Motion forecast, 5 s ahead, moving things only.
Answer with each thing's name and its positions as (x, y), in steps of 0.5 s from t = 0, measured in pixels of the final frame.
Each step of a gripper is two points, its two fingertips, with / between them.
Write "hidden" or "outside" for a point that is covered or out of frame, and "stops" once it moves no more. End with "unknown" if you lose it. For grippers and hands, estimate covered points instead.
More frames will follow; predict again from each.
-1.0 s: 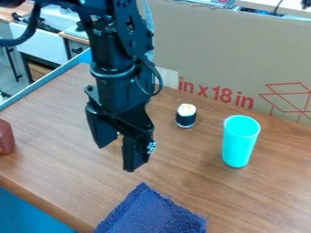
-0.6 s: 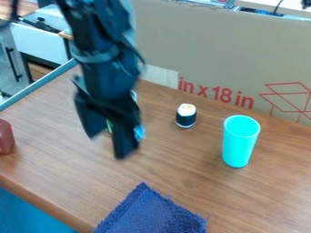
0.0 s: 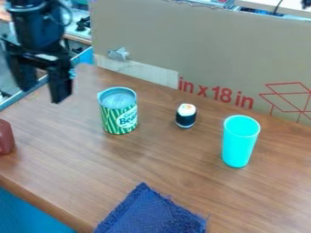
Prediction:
reddish-brown sauce bottle: (1, 134) (1, 134) (1, 134) (1, 134) (1, 134) (1, 134) (3, 134) (36, 128) (90, 121) (150, 126) (237, 182)
black robot gripper: (26, 90)/(57, 102) (4, 81)/(18, 92) outside outside outside outside (0, 104)/(0, 112) (29, 102)/(31, 108) (77, 96)/(83, 103) (134, 102)/(143, 110) (227, 154)/(238, 166)

